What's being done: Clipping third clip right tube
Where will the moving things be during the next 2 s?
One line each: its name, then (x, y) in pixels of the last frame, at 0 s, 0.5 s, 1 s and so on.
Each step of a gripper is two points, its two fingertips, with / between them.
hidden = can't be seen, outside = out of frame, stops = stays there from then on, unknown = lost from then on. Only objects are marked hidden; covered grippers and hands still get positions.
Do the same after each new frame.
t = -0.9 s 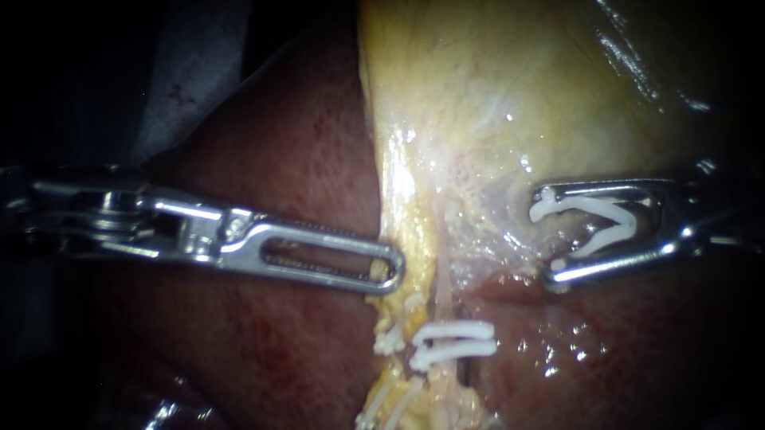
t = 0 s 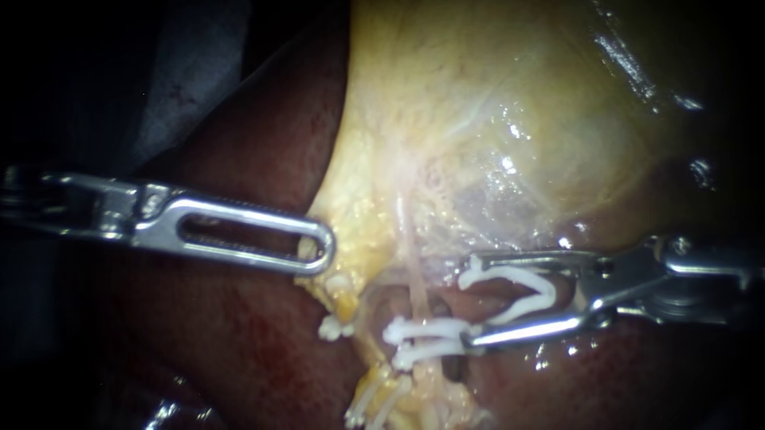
white surgical clip: (512, 294) (471, 291) (452, 285) (427, 287) (421, 275)
left gripper: (332, 250)/(326, 244) (341, 260)/(333, 253) (342, 263)/(334, 255) (342, 264)/(335, 256) (337, 258)/(330, 251)
right gripper: (464, 262)/(466, 342) (426, 262)/(426, 332) (413, 254)/(408, 322) (386, 258)/(385, 324) (378, 249)/(373, 311)

